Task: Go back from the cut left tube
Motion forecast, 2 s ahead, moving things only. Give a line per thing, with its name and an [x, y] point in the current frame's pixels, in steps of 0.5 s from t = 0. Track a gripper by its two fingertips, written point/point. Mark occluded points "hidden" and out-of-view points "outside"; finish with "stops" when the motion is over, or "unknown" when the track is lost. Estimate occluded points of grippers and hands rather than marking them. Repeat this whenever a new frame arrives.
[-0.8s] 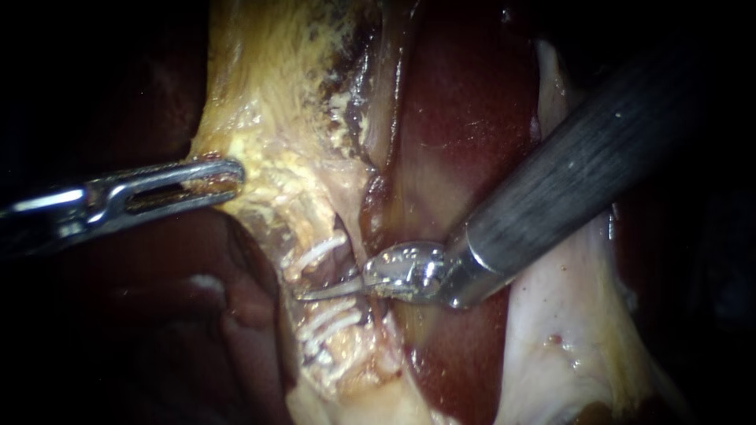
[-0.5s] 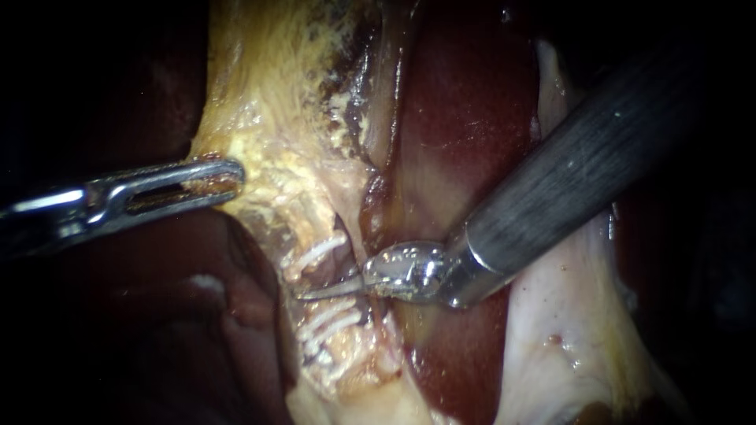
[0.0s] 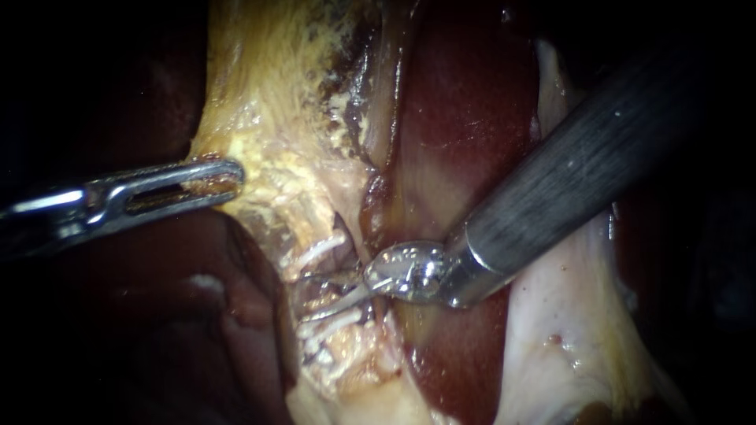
yellowish gallbladder: [293, 116] [293, 116] [300, 114] [313, 112] [346, 110]
left gripper: [243, 169]/[239, 188] [243, 169]/[239, 188] [253, 164]/[248, 182] [274, 160]/[270, 177] [330, 157]/[326, 174]
right gripper: [301, 319]/[298, 281] [330, 342]/[315, 293] [400, 308]/[384, 249] [456, 280]/[438, 213] [456, 279]/[439, 211]

